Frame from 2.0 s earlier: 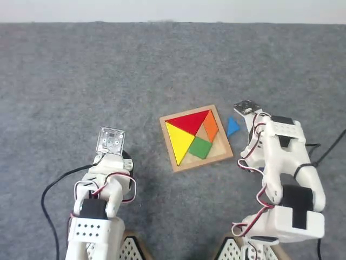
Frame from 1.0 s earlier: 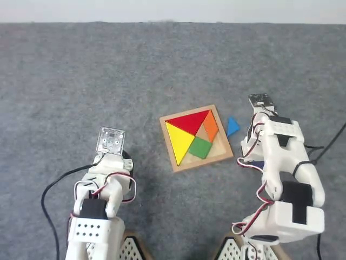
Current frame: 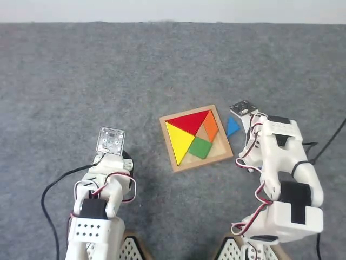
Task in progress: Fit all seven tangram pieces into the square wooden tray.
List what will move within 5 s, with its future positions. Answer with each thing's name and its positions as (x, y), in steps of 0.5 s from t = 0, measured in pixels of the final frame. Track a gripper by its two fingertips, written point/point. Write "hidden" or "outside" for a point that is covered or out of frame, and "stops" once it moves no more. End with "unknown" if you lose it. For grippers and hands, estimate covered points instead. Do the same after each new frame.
purple triangle piece: (259, 167) (259, 167) hidden hidden hidden hidden hidden hidden (263, 162) (251, 157) hidden
right gripper: (251, 170)/(267, 159) (251, 168)/(267, 158) (250, 177)/(264, 161) (254, 173)/(267, 159) (257, 170)/(270, 156) (260, 173)/(272, 159) (263, 176)/(274, 162) (263, 177)/(271, 161) (263, 171)/(270, 158) (250, 162)/(257, 150) (240, 150)/(247, 139)

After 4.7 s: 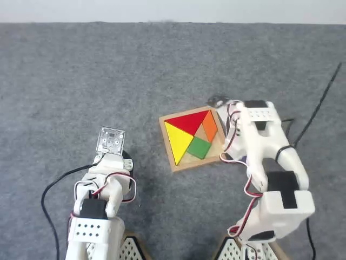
purple triangle piece: (243, 153) hidden (208, 138) (211, 141) (214, 145) (216, 147) stops
right gripper: (242, 157)/(249, 146) (240, 145)/(246, 134) (216, 147)/(214, 134) (220, 147)/(215, 135) (224, 147)/(216, 137) (228, 144)/(224, 134) (234, 135)/(241, 125) (232, 129)/(246, 121) (227, 126)/(244, 121) (227, 127)/(244, 123) (228, 129)/(244, 126)

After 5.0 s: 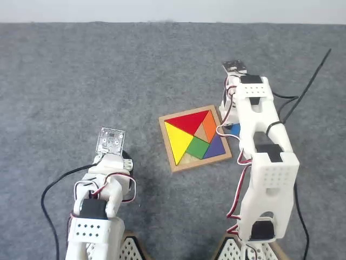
small blue triangle piece: (236, 129) (236, 130) (237, 130) (238, 130) (239, 130) (240, 129) (240, 129) (240, 129) (234, 131) (216, 135) (198, 148)
right gripper: (228, 129)/(244, 126) (228, 130)/(244, 129) (229, 130)/(244, 129) (230, 130)/(245, 129) (230, 130)/(245, 128) (232, 130)/(245, 127) (233, 130)/(244, 125) (234, 130)/(244, 125) (228, 131)/(237, 126) (210, 135)/(219, 128) (195, 150)/(198, 140)

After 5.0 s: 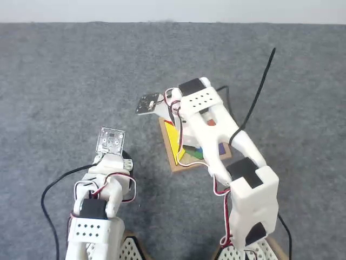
small blue triangle piece: (198, 148) (188, 157) stops
right gripper: (195, 150)/(198, 140) (189, 161)/(192, 150) (188, 161)/(190, 150) (189, 162)/(190, 151) (189, 162)/(190, 150) (190, 158)/(191, 146) (189, 150)/(191, 138) (188, 144)/(192, 133) (189, 161)/(194, 151) (189, 164)/(193, 156) (205, 156)/(210, 151)

